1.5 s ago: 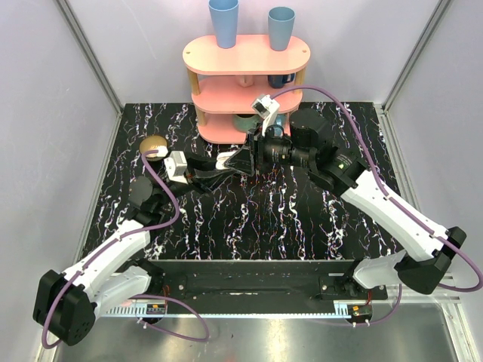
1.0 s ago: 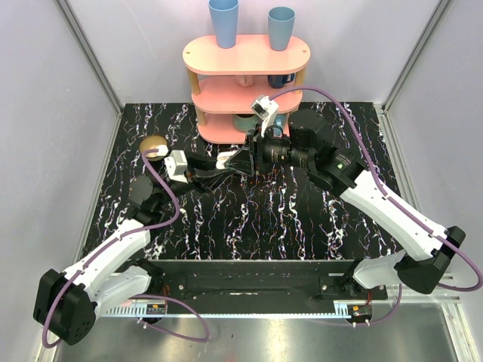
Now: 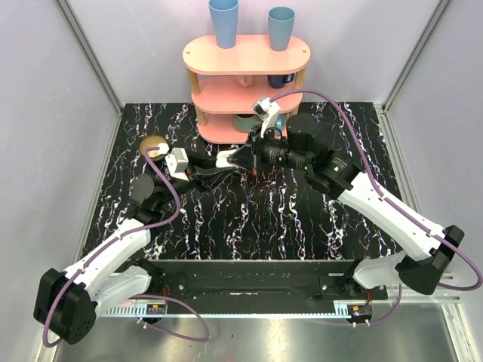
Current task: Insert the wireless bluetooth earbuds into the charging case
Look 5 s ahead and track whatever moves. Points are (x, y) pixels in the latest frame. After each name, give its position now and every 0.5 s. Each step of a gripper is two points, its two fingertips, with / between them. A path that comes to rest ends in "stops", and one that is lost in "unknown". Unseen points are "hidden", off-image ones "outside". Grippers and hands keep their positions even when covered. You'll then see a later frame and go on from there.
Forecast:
white charging case: (228, 159) (229, 161) (229, 162) (233, 166) (236, 169) (233, 168) (231, 168) (228, 166) (229, 167) (234, 173) (230, 168)
left gripper: (237, 169)/(230, 159) (238, 170)/(231, 160) (238, 171)/(232, 161) (241, 174)/(235, 164) (243, 176)/(236, 166) (241, 176)/(234, 166) (239, 175)/(233, 166) (236, 174)/(230, 164) (238, 174)/(231, 164) (242, 181)/(236, 170) (239, 176)/(233, 166)
right gripper: (227, 161)/(229, 158) (232, 152)/(234, 149) (238, 144)/(238, 140) (231, 152)/(232, 148) (225, 157)/(227, 153) (223, 158)/(225, 155) (221, 159)/(223, 155) (217, 159)/(219, 154) (222, 153)/(224, 149) (224, 165)/(226, 161) (230, 165)/(232, 161)

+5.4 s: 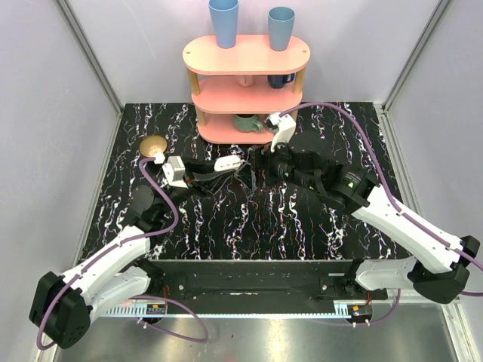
right gripper: (235, 176)/(237, 172) (231, 174)/(233, 170) (234, 166)/(236, 162) (238, 159)/(240, 155) (248, 159)/(250, 156) (248, 165)/(249, 162) (243, 169)/(244, 166) (240, 167)/(242, 164) stops

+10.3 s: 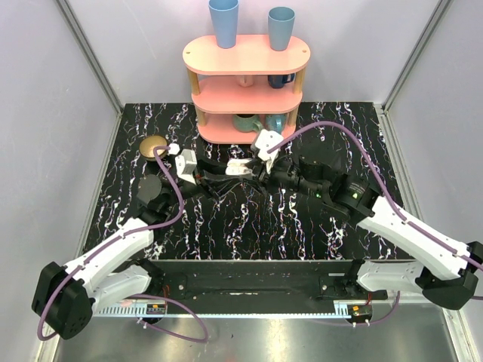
right gripper: (243, 178)/(246, 163) (247, 164)/(252, 153) (242, 158)/(244, 155) (229, 168)/(231, 165) (227, 171)/(229, 167) (227, 173)/(229, 169) (228, 176)/(230, 172) stops

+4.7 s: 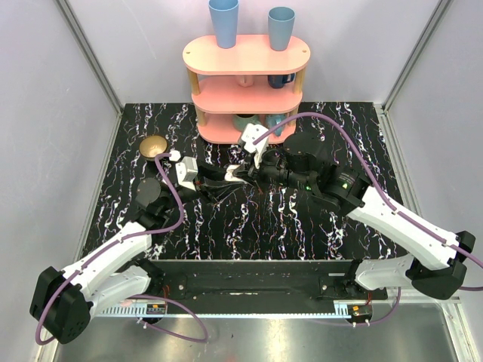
white charging case: (237, 173) (237, 173) (237, 175) (238, 176) (237, 172) (237, 169) (237, 172) (238, 174) (241, 181) (247, 187) (250, 193)
left gripper: (244, 183)/(238, 173) (244, 183)/(238, 173) (245, 184)/(238, 173) (246, 185)/(238, 174) (244, 182)/(237, 171) (244, 179)/(237, 169) (244, 181)/(238, 171) (244, 182)/(239, 171) (246, 189)/(242, 174) (251, 195)/(246, 180) (252, 200)/(251, 187)
right gripper: (232, 175)/(235, 171) (231, 177)/(234, 173) (232, 176)/(234, 172) (234, 176)/(236, 173) (235, 178)/(239, 174) (243, 163)/(245, 159) (239, 155)/(241, 151) (239, 173)/(239, 166) (263, 171)/(258, 155) (273, 176)/(266, 155) (273, 179)/(266, 158)

